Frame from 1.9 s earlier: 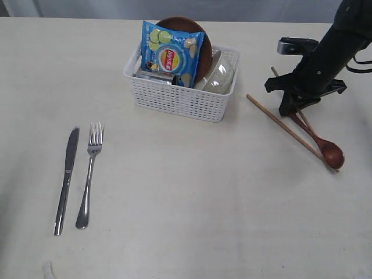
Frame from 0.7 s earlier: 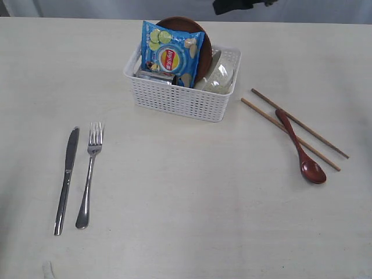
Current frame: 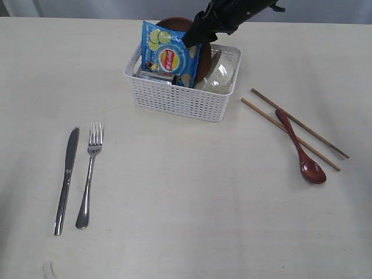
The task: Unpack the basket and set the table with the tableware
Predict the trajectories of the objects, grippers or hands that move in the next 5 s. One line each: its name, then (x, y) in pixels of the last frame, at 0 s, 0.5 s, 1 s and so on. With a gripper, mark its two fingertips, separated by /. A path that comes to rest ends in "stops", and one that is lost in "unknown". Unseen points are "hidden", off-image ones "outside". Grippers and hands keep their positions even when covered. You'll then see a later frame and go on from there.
blue Lay's chip bag: (171, 56) (167, 46) (211, 16) (257, 45) (269, 55) (271, 59) stops
brown wooden plate: (180, 50) (177, 40) (224, 15) (266, 52) (276, 64) (278, 69) stops
white bowl: (214, 78) (212, 79) (212, 79) (212, 79) (212, 79) (211, 79) (208, 78) (204, 77) (203, 65) (195, 21) (168, 133)
steel cup: (156, 85) (153, 86) (157, 82) (160, 73) (161, 71) (161, 72) (160, 72) (159, 72) (159, 74) (164, 74) (165, 74)
robot's right gripper: (184, 43)/(198, 35) (187, 42)/(193, 39) outside (294, 56)/(297, 61) (307, 57)/(318, 71) outside (218, 13)/(238, 14) (212, 62)/(231, 61) (234, 54)/(237, 54) outside (191, 132)/(193, 132)

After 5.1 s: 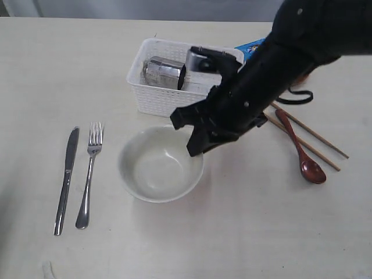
white bowl: (162, 164) (168, 177) (169, 180) stops
steel cup: (165, 74) (165, 74) (165, 74) (165, 74) (164, 74) (162, 74) (161, 53) (158, 33) (110, 67) (94, 86) (97, 92)
robot's right gripper: (191, 150)/(193, 150) (198, 165)/(200, 164) (188, 170)/(209, 169) (191, 38)/(209, 45) (168, 66)/(183, 75) (170, 63)/(175, 66) (165, 54)/(167, 55) (152, 19)/(154, 19) (79, 67)/(81, 66) (82, 90)/(84, 89) (84, 96)/(86, 94)

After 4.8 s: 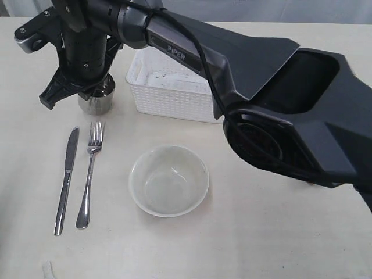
dark red wooden spoon: hidden hidden (301, 148) (301, 148) (301, 148) (301, 148) (301, 148) (302, 148) (303, 145) (304, 130) (238, 142)
steel cup: (96, 92) (98, 90) (86, 89) stops
robot's right gripper: (84, 95)/(85, 94) (84, 92)/(86, 90) (77, 86)/(91, 75) (110, 14)/(126, 3) outside (286, 103)/(301, 99) (284, 124)/(298, 121) (284, 129)/(299, 126) (286, 133)/(292, 131) (286, 115)/(293, 114) (208, 66)/(215, 64)

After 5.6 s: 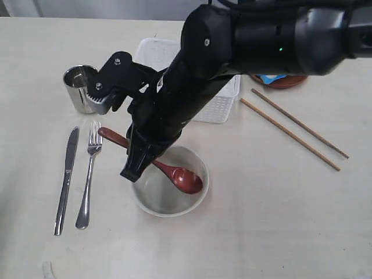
dark red wooden spoon: (152, 162) (149, 165) (149, 170) stops
wooden chopstick: (291, 134) (291, 134) (291, 134) (291, 134) (291, 135) (285, 122) (239, 82) (167, 171) (173, 174) (172, 175) (171, 183)
robot's right gripper: (133, 154)/(137, 147) (131, 158)/(136, 146) (191, 68)/(205, 55) (275, 109)/(289, 101) (273, 131)/(283, 125) (280, 115)/(283, 114) (208, 71)/(210, 67) (158, 172)/(158, 168) (158, 173)/(158, 170) (160, 175)/(161, 171) (158, 188)/(158, 184)

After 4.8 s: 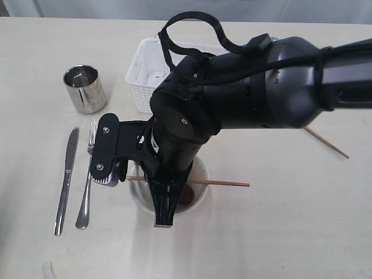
wooden chopstick: (300, 123) (300, 123) (300, 123) (300, 123) (300, 123) (300, 124) (290, 121) (241, 103) (192, 84) (184, 149) (169, 158)
robot's right gripper: (159, 182)/(159, 178) (159, 195)/(160, 182) (199, 93)/(210, 73) (286, 88)/(300, 81) (278, 117)/(290, 111) (280, 121)/(292, 114) (287, 120)/(289, 120) (291, 70)/(293, 69) (184, 87)/(185, 84) (174, 149)/(174, 146) (160, 158)/(160, 154)

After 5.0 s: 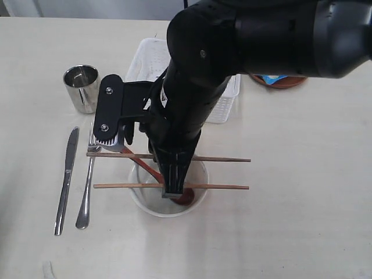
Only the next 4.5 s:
wooden chopstick: (169, 158) (167, 162) (168, 165) (170, 169) (172, 172) (170, 168) (168, 164) (166, 160) (166, 160) (168, 165)
robot's right gripper: (160, 158)/(160, 154) (159, 163)/(160, 159) (162, 162)/(162, 159) (162, 170)/(162, 167) (162, 173)/(162, 170) (161, 177)/(162, 166) (167, 166)/(168, 152) (201, 107)/(205, 101) (209, 132)/(209, 132) (223, 162)/(223, 162)

